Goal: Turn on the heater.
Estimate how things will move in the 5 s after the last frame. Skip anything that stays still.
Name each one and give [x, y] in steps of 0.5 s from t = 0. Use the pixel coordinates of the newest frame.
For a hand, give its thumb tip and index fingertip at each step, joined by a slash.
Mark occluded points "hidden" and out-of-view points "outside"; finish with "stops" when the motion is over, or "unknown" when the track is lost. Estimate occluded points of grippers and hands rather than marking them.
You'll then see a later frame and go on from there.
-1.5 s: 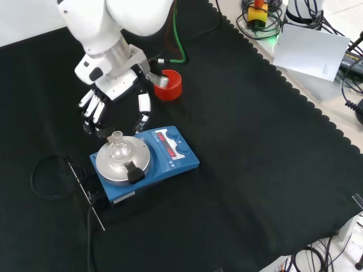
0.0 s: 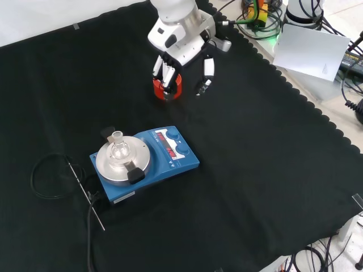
white and black five-fingered robot hand: [198, 94]/[168, 100] [206, 103]/[174, 112] [208, 107]/[180, 120] [208, 113]/[183, 131] [208, 117]/[183, 137] [208, 121]/[183, 141] [207, 123]/[182, 144] [207, 125]/[182, 147] stops

